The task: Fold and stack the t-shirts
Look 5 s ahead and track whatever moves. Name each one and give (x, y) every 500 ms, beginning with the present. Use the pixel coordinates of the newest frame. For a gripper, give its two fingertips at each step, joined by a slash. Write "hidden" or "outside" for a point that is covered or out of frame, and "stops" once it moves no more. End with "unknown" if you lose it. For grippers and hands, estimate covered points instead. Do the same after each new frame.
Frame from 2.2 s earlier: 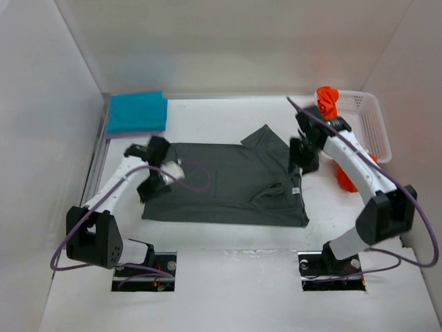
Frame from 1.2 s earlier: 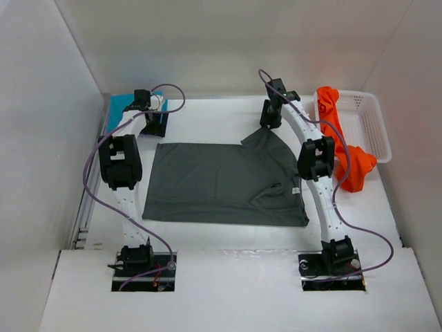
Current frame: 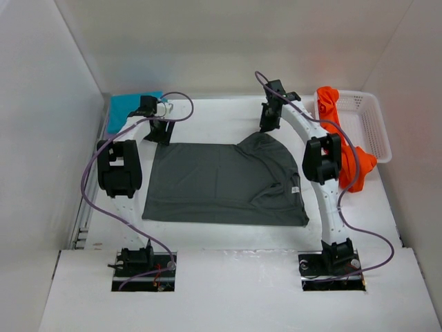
dark grey t-shirt: (229, 182) (227, 186) (226, 190) (225, 194) stops
robot's left gripper: (153, 140)/(168, 144) (162, 147)/(165, 148) (159, 151)/(161, 152) (155, 154)/(157, 156) (160, 164)/(162, 166) (156, 173)/(158, 175) (150, 185)/(154, 194) (152, 175)/(158, 189) (155, 181)/(156, 184) (158, 147)/(160, 149) (151, 167)/(152, 169)
robot's right gripper: (263, 132)/(263, 132) (265, 130)/(265, 130) (273, 153)/(273, 153) (277, 175)/(277, 175) (279, 185)/(279, 185) (277, 191)/(277, 191) (276, 193)/(276, 193) (276, 194)/(276, 194) (277, 195)/(277, 195) (278, 171)/(278, 171) (279, 189)/(279, 189)

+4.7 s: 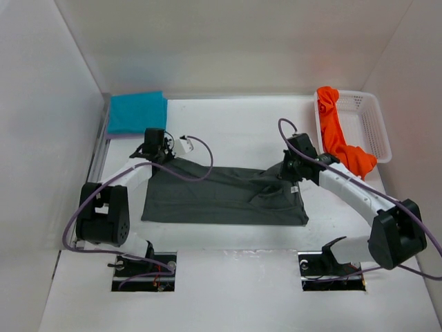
robot's left gripper: (157, 152)/(158, 155) (151, 175)/(152, 177) (147, 178)/(150, 192) (219, 153)/(220, 172) (252, 177)/(254, 192) (259, 183)/(261, 195) (257, 184)/(258, 187) (254, 184)/(254, 186) (251, 190)/(251, 192) (248, 194)/(248, 197) (241, 198)/(240, 203)
robot's right gripper: (280, 176)/(280, 176) (278, 193)/(278, 193) (278, 200)/(279, 200) (275, 203)/(276, 204) (273, 201)/(275, 202) (274, 203)/(275, 204) (273, 203)/(273, 203) (278, 200)/(278, 200) (276, 209)/(277, 209) (279, 206)/(281, 207) (274, 205)/(275, 205)

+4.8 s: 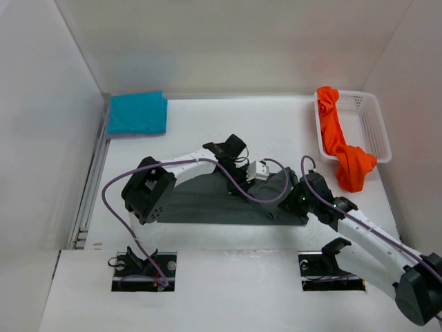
robot's left gripper: (246, 194)/(246, 198) (238, 195)/(236, 207) (213, 164)/(217, 176) (185, 153)/(193, 163) (248, 166)/(251, 180) (254, 183)/(256, 194) (253, 179)/(254, 180) (251, 179)/(254, 183) stops
robot's right gripper: (279, 205)/(281, 207) (275, 212)/(275, 212) (288, 190)/(290, 192) (290, 179)/(294, 181) (280, 185)/(285, 188) (281, 190)/(283, 191) (283, 192)/(283, 192) (285, 188)/(288, 190) (281, 200)/(286, 203) (277, 199)/(280, 201) (281, 197)/(284, 199)

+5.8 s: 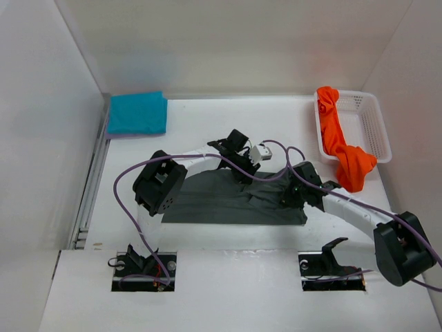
dark grey t-shirt: (225, 196) (225, 196) (225, 196) (224, 195) (219, 192) (215, 188) stops
robot's left gripper: (251, 181)/(252, 183) (250, 180)/(251, 182) (246, 178)/(250, 185) (198, 148)/(206, 158) (137, 160)/(150, 168) (125, 164)/(139, 171) (118, 162)/(134, 167) (120, 165)/(136, 169) (120, 166)/(136, 171) (124, 165)/(140, 170) (124, 166)/(140, 171)
robot's right gripper: (280, 202)/(280, 202) (284, 204)/(284, 204) (286, 206)/(289, 207) (291, 171)/(302, 175) (291, 175)/(293, 176) (281, 155)/(281, 155) (274, 158)/(274, 158) (274, 155)/(284, 157) (277, 142)/(291, 147) (274, 143)/(288, 147) (269, 145)/(283, 150)

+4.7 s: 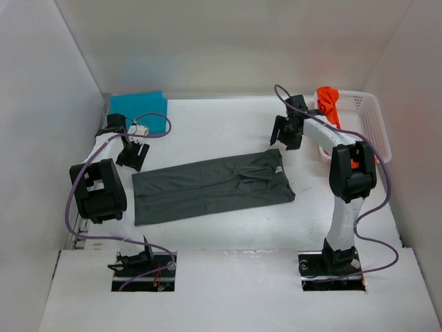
dark grey t-shirt: (213, 187) (213, 187) (213, 187) (212, 187) (210, 185) (207, 183) (209, 174) (214, 165) stops
robot's left gripper: (124, 165)/(139, 170) (124, 168)/(140, 173) (122, 171)/(137, 175) (119, 171)/(134, 175) (118, 171)/(134, 175) (117, 172)/(133, 176) (124, 172)/(139, 176) (135, 171)/(150, 176) (139, 177)/(154, 182) (134, 168)/(151, 174) (129, 175)/(148, 180)
robot's right gripper: (272, 145)/(286, 149) (272, 147)/(285, 153) (288, 160)/(296, 170) (289, 190)/(295, 203) (283, 194)/(284, 198) (281, 176)/(281, 176) (272, 132)/(272, 132) (268, 118)/(273, 123) (262, 133)/(276, 138) (248, 165)/(260, 169) (220, 195)/(233, 198)

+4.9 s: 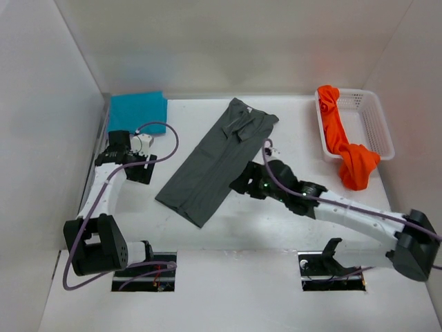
dark grey t-shirt: (216, 163) (216, 163) (216, 163) (227, 174) (233, 179) (234, 181) (235, 175) (235, 162) (236, 157) stops
robot's left gripper: (129, 174)/(148, 180) (128, 177)/(147, 181) (129, 179)/(148, 183) (168, 173)/(180, 190) (192, 221)/(182, 239) (201, 227)/(193, 237) (197, 230)/(195, 232) (206, 174)/(206, 177) (211, 157)/(211, 159) (213, 149)/(214, 156) (202, 115)/(206, 131)
robot's right gripper: (230, 184)/(242, 187) (205, 211)/(218, 215) (199, 219)/(199, 219) (228, 235)/(228, 235) (250, 236)/(255, 240) (249, 243)/(255, 246) (244, 247)/(244, 247) (250, 190)/(250, 190) (259, 171)/(259, 171) (259, 164)/(263, 167) (266, 138)/(270, 141)

